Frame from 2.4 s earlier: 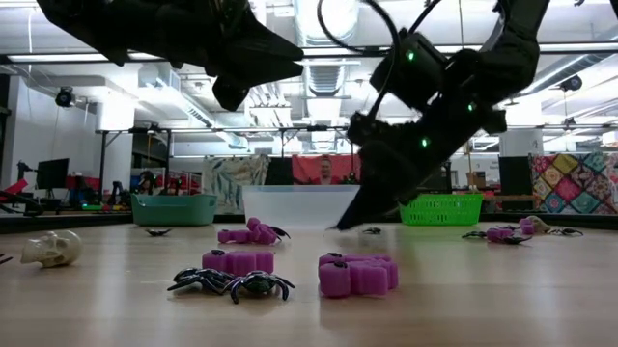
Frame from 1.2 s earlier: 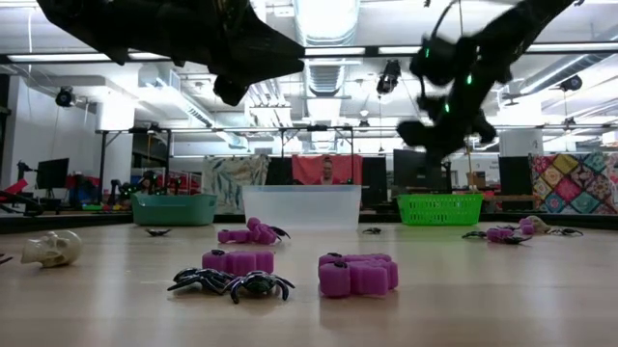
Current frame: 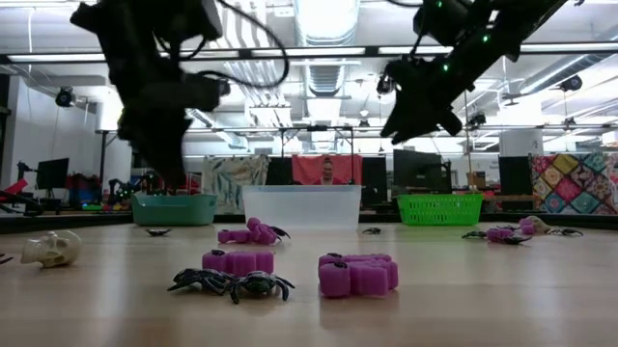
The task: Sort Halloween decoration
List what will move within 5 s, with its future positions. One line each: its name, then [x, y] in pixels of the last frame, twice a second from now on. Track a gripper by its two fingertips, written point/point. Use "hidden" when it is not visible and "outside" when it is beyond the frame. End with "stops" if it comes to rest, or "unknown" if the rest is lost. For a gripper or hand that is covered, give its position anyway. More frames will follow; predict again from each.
black toy spider: [157, 232] [157, 232] [157, 232] [157, 232] [157, 232] [157, 232] [191, 185] [232, 126] [281, 50] [287, 45] [286, 43]
robot's left gripper: [170, 187]/[173, 187] [154, 205]/[147, 207] [162, 178]/[157, 177] [160, 205]/[156, 207] [158, 229]/[150, 239] [157, 230]/[154, 235] [157, 226]/[157, 227] [225, 133]/[225, 133] [278, 47]/[278, 47] [284, 44]/[284, 44] [284, 46]/[284, 46]
robot's right gripper: [381, 135]/[389, 141] [379, 133]/[385, 137] [366, 117]/[371, 120] [364, 121]/[369, 126] [365, 123]/[370, 127] [366, 124]/[370, 129] [366, 125]/[371, 129] [349, 103]/[350, 109] [296, 53]/[296, 62] [287, 40]/[285, 48] [286, 44]/[286, 44]

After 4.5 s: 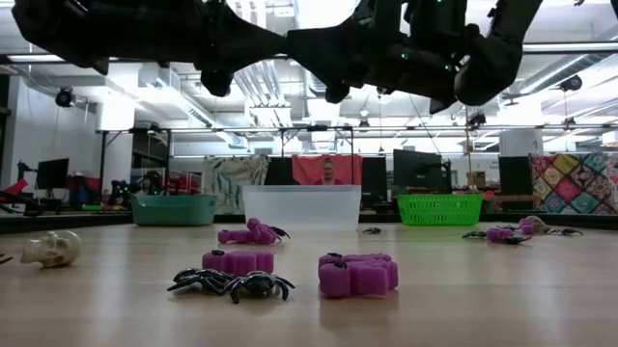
black toy spider: [287, 45] [286, 43] [285, 66] [380, 157] [432, 165] hidden hidden hidden hidden hidden hidden
robot's left gripper: [284, 44]/[284, 44] [284, 46]/[284, 46] [277, 81]/[278, 70] [264, 119]/[268, 110] [266, 114]/[270, 105] [263, 121]/[268, 111] [212, 159]/[216, 148] [48, 142]/[48, 132] outside outside outside
robot's right gripper: [287, 40]/[285, 48] [286, 44]/[286, 44] [288, 70]/[288, 70] [383, 157]/[383, 157] [430, 163]/[433, 162] [419, 163]/[430, 161] [393, 131]/[402, 130] [384, 128]/[391, 128] stops

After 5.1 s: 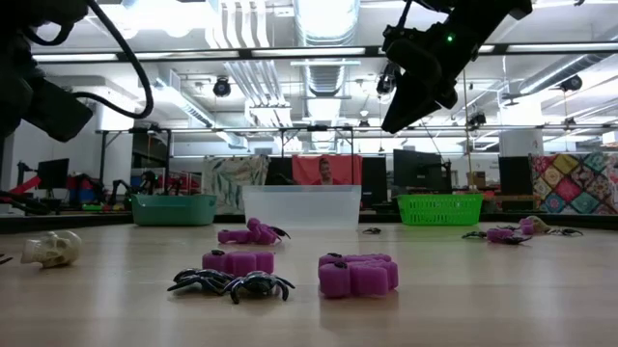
small beige toy skull: hidden hidden hidden hidden hidden [85, 158] [149, 154] [168, 184] hidden hidden hidden
robot's left gripper: outside outside outside outside outside [22, 195]/[23, 194] [171, 149]/[173, 148] [168, 188]/[169, 187] [166, 207]/[168, 207] [164, 200]/[175, 200] [198, 153]/[207, 150]
robot's right gripper: [385, 130]/[389, 131] [385, 130]/[389, 131] [385, 131]/[389, 132] [385, 131]/[389, 132] [385, 131]/[389, 132] [387, 133]/[391, 134] [384, 129]/[388, 129] [380, 129]/[384, 127] [380, 130]/[385, 128] [380, 129]/[385, 129] [370, 130]/[375, 133]

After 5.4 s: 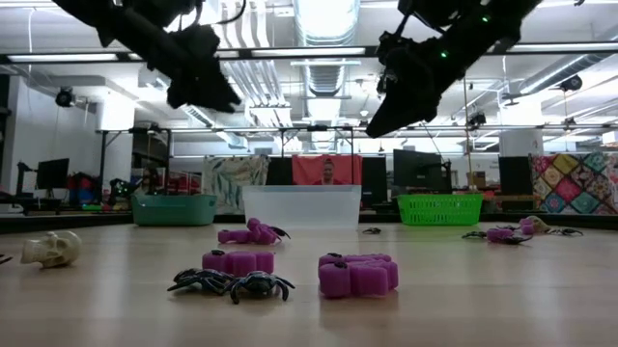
black toy spider: [475, 235] [475, 235] [475, 235] [475, 235] [475, 235] [475, 235] [475, 235] [475, 235] [460, 235] [440, 234] [436, 234]
robot's left gripper: [234, 109]/[239, 102] [268, 85]/[271, 75] [290, 110]/[293, 100] [261, 141]/[259, 135] [260, 138]/[257, 130] [259, 139]/[256, 132] [251, 147]/[248, 140] [252, 147]/[248, 140] [252, 147]/[249, 139] [258, 141]/[255, 132] [298, 118]/[298, 109]
robot's right gripper: [368, 135]/[370, 136] [387, 168]/[388, 169] [385, 166]/[390, 171] [392, 162]/[396, 166] [388, 162]/[393, 165] [389, 183]/[392, 183] [403, 190]/[407, 193] [460, 186]/[464, 187] [479, 227]/[481, 226] [410, 203]/[411, 202] [417, 178]/[416, 178]

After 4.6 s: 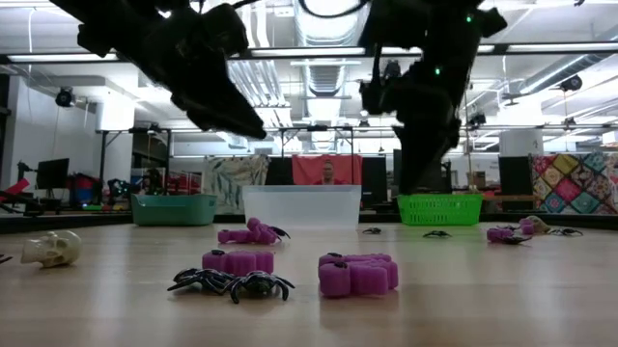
black toy spider: [436, 234] [436, 234] [436, 234] [436, 234] [435, 234] [418, 236] [415, 236] [415, 236] [415, 236] [413, 233] [410, 233]
robot's left gripper: [264, 134]/[261, 124] [310, 113]/[310, 103] [352, 119]/[358, 112] [388, 158]/[390, 158] [397, 174]/[397, 174] [384, 199]/[384, 199] [399, 205]/[399, 205] [399, 202]/[399, 202] [395, 176]/[395, 176] [373, 144]/[373, 144] [359, 139]/[359, 139]
robot's right gripper: [403, 190]/[404, 190] [426, 184]/[424, 184] [477, 183]/[475, 184] [468, 182]/[466, 182] [458, 225]/[457, 224] [423, 233]/[423, 232] [436, 216]/[435, 216] [427, 218]/[423, 217] [421, 245]/[413, 237] [408, 238]/[406, 235] [394, 207]/[395, 207]

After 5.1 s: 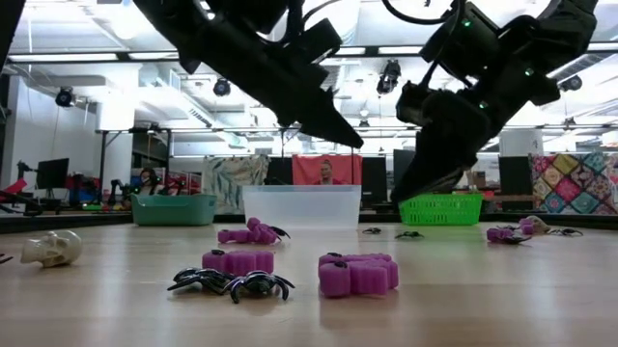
black toy spider: [409, 234] [409, 235] [409, 235] [409, 236] [408, 236] [402, 236] [396, 236] [390, 232] [384, 233] stops
robot's left gripper: [358, 144]/[358, 144] [368, 164]/[368, 164] [398, 216]/[398, 216] [395, 234]/[395, 234] [389, 233]/[389, 233] [372, 226]/[372, 226] [380, 237]/[380, 237] [386, 216]/[386, 216] [360, 213]/[360, 213] [354, 209]/[354, 209] [303, 106]/[303, 106]
robot's right gripper: [393, 200]/[393, 200] [433, 223]/[433, 223] [424, 219]/[424, 219] [419, 242]/[419, 242] [409, 235]/[409, 235] [407, 230]/[407, 230] [410, 241]/[410, 241] [401, 239]/[401, 239] [400, 238]/[400, 238] [390, 219]/[390, 219] [372, 202]/[382, 206]

